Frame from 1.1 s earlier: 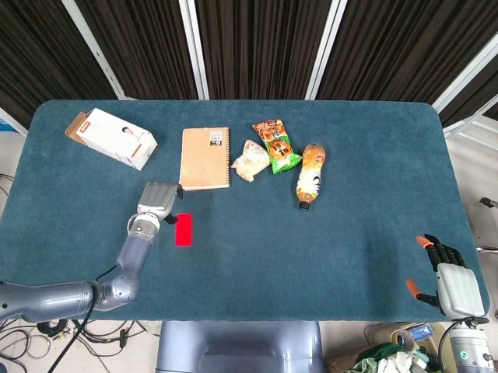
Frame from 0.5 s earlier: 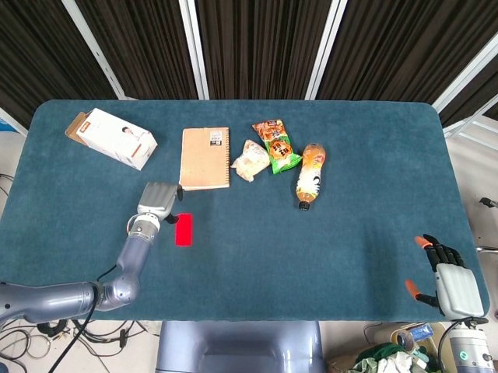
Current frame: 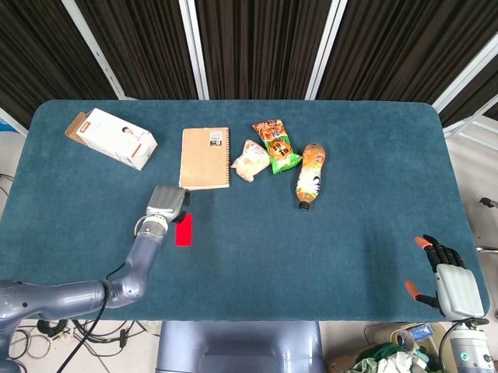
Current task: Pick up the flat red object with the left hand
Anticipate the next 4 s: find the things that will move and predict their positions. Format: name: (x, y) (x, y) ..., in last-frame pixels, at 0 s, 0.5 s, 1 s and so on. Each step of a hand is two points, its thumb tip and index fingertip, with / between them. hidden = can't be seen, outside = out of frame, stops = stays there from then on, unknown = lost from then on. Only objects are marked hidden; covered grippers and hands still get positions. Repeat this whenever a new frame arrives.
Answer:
flat red card: (184, 230) (184, 230) (184, 230) (184, 230) (184, 230) (184, 230) (184, 230) (183, 230) (194, 223)
left hand: (184, 214)/(187, 204) (186, 218)/(188, 209) (187, 219)/(188, 210) (187, 219)/(188, 211) (187, 220)/(188, 213) (186, 219)/(188, 214) (186, 218)/(188, 214) (185, 219)/(186, 215) (190, 218)/(190, 214)

